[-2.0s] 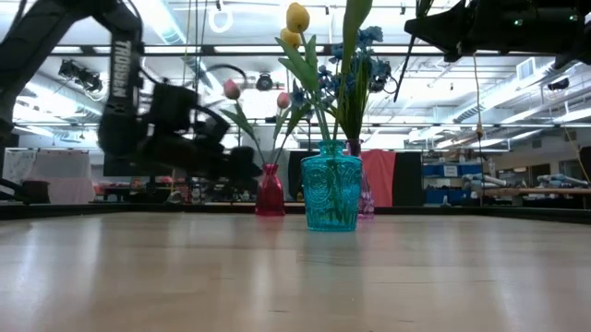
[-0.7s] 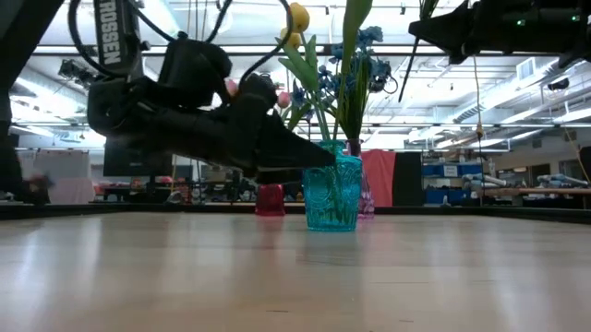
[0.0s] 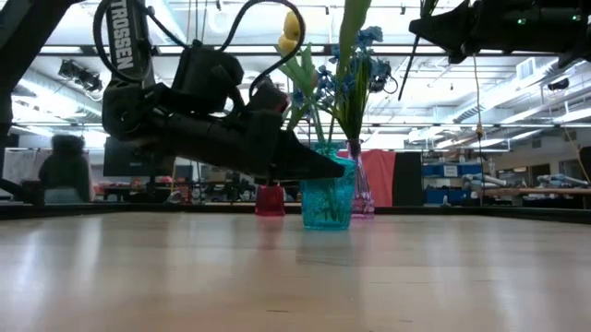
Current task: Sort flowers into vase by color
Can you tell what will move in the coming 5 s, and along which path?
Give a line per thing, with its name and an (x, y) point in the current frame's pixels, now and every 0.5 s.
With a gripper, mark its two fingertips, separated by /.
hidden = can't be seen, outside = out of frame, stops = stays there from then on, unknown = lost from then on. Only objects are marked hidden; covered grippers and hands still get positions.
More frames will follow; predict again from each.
teal glass vase: (328, 188) (252, 183) (209, 176) (197, 175) (200, 180) (208, 186) (212, 191) stops
robot's left gripper: (333, 179)/(341, 174) (256, 177)/(267, 174) (204, 160)/(225, 159) (186, 166)/(211, 164) (187, 170)/(214, 169) (208, 182)/(232, 181) (204, 182)/(231, 182) (196, 169)/(221, 170) (222, 155)/(240, 155) (298, 156)/(325, 154) (333, 165)/(366, 164)
robot's right gripper: (410, 25)/(410, 27) (410, 25)/(410, 27) (410, 25)/(410, 27) (411, 21)/(411, 22) (413, 13)/(413, 14) stops

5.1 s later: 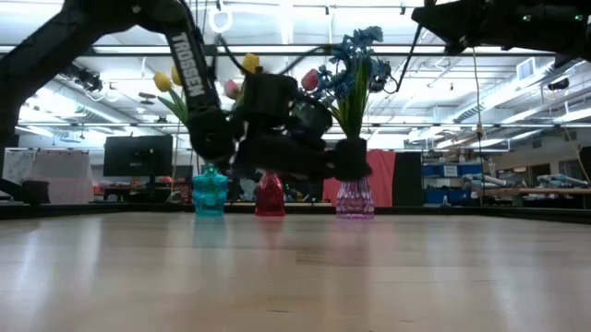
purple glass vase: (355, 182) (358, 182) (375, 179) (364, 176) (363, 174) (363, 174) (363, 174) (363, 174) (363, 173) (363, 172) (368, 172)
blue flower bunch: (427, 4) (428, 5) (430, 9) (420, 6) (399, 8) (396, 7) (391, 9) (388, 13) (390, 15) (394, 19) (397, 2)
robot's left gripper: (336, 170)/(369, 168) (349, 191)/(378, 190) (378, 192)/(398, 192) (363, 190)/(378, 187) (361, 192)/(375, 188) (361, 192)/(375, 189) (364, 186)/(377, 186) (364, 186)/(377, 187) (365, 168)/(380, 166) (365, 184)/(379, 181) (365, 198)/(376, 195)
robot's right gripper: (413, 13)/(413, 15) (413, 16)/(412, 17) (417, 31)/(416, 32) (409, 15)/(407, 17) (383, 20)/(382, 21) (382, 16)/(381, 18) (373, 30)/(372, 31) (370, 34)/(369, 35) (371, 42)/(370, 44) (370, 40)/(369, 41) (383, 10)/(382, 12)

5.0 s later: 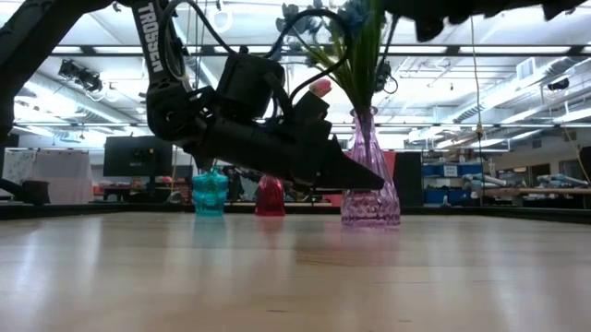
blue flower bunch: (397, 2) (407, 2) (407, 2) (406, 2) (401, 4) (388, 2) (376, 19) (364, 47) (371, 32) (371, 25) (365, 39)
robot's left gripper: (365, 198)/(376, 195) (358, 194)/(372, 190) (358, 166)/(370, 158) (360, 154)/(365, 149) (360, 147)/(365, 143) stops
robot's right gripper: (383, 10)/(382, 12) (399, 8)/(397, 11) (395, 7)/(393, 9) (396, 5)/(394, 8) (394, 7)/(391, 9) (380, 7)/(378, 9) (367, 35)/(365, 36) (346, 94)/(345, 94) (358, 59)/(354, 62) (356, 48)/(354, 52) (352, 74)/(352, 75)

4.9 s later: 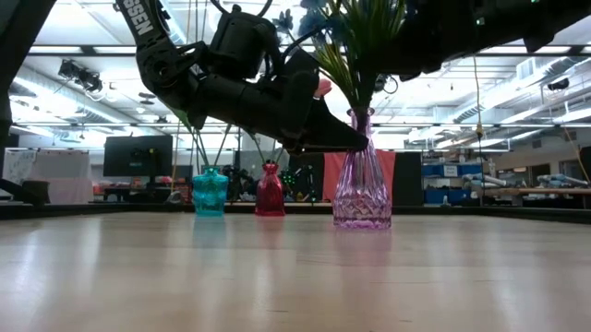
blue flower bunch: (368, 35) (349, 55) (358, 38) (357, 47) (354, 58) stops
robot's left gripper: (360, 147)/(364, 144) (360, 146)/(364, 143) (360, 145)/(364, 142) (360, 145)/(365, 142) (360, 145)/(365, 141) (360, 144)/(365, 141) (359, 145)/(364, 142) (356, 143)/(364, 138) (288, 121)/(291, 113) (206, 97)/(206, 86) (188, 95)/(184, 79)
robot's right gripper: (354, 64)/(354, 64) (342, 95)/(341, 96) (363, 60)/(357, 68) (352, 78)/(351, 80) (348, 92)/(347, 94) (370, 70)/(364, 78) (407, 65)/(398, 75) (422, 56)/(415, 70) (435, 47)/(428, 61) (464, 35)/(458, 52) (464, 50)/(456, 65)

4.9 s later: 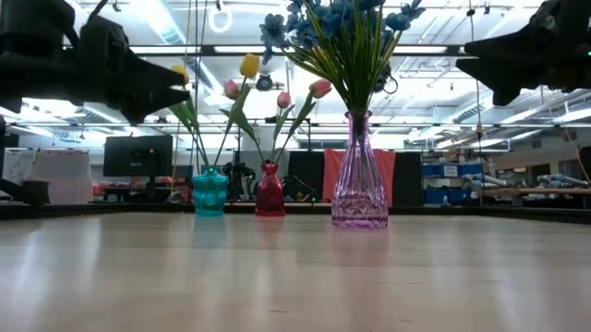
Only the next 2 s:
robot's left gripper: (188, 97)/(184, 81) (188, 98)/(184, 82) (186, 90)/(181, 73) (172, 51)/(164, 26) (169, 47)/(161, 22)

